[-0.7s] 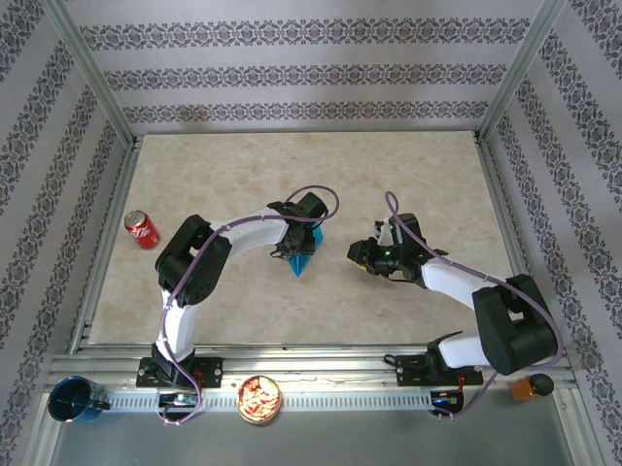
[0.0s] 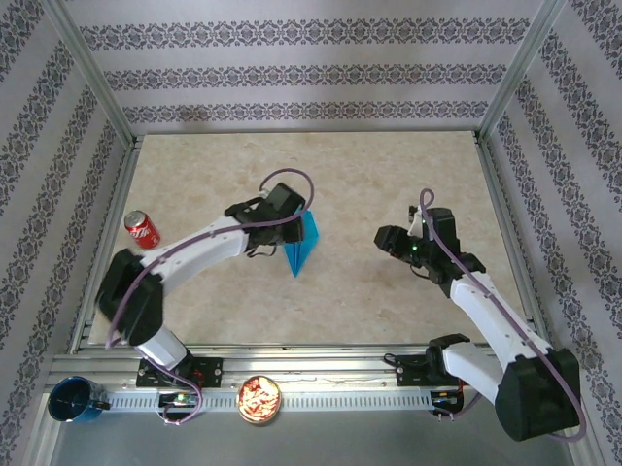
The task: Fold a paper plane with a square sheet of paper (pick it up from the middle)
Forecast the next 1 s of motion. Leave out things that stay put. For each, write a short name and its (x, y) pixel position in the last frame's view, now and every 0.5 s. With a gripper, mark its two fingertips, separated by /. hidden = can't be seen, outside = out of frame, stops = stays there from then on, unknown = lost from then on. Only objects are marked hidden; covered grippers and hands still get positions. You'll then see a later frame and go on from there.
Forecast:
robot's left gripper: (278, 232)/(296, 230) (176, 240)/(212, 232) (179, 227)/(213, 225)
robot's right gripper: (376, 236)/(387, 241) (405, 224)/(431, 224) (402, 214)/(428, 213)

